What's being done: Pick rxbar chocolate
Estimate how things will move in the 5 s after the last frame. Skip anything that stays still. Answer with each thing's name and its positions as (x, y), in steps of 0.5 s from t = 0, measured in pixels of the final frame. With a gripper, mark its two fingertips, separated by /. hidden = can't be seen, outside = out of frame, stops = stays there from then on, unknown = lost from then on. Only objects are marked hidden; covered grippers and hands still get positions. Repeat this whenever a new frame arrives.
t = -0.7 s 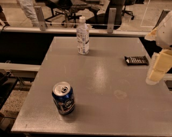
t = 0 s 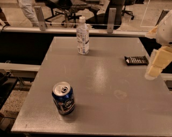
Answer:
robot gripper: (149, 78)/(146, 36) (147, 73)/(146, 36) (146, 69)/(147, 36) (145, 66)/(146, 38) (144, 68)/(145, 43) (143, 69)/(144, 45) (140, 70)/(141, 47) (137, 71)/(138, 49) (135, 68)/(135, 54) (134, 66)/(134, 57) (133, 65)/(133, 56)

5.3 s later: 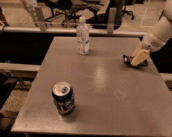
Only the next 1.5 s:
black chocolate RXBAR: (135, 61) (133, 54) (132, 48) (131, 44)
robot gripper: (133, 64)/(132, 56) (130, 57)/(130, 49) (129, 51)/(128, 42) (128, 47)/(128, 38)

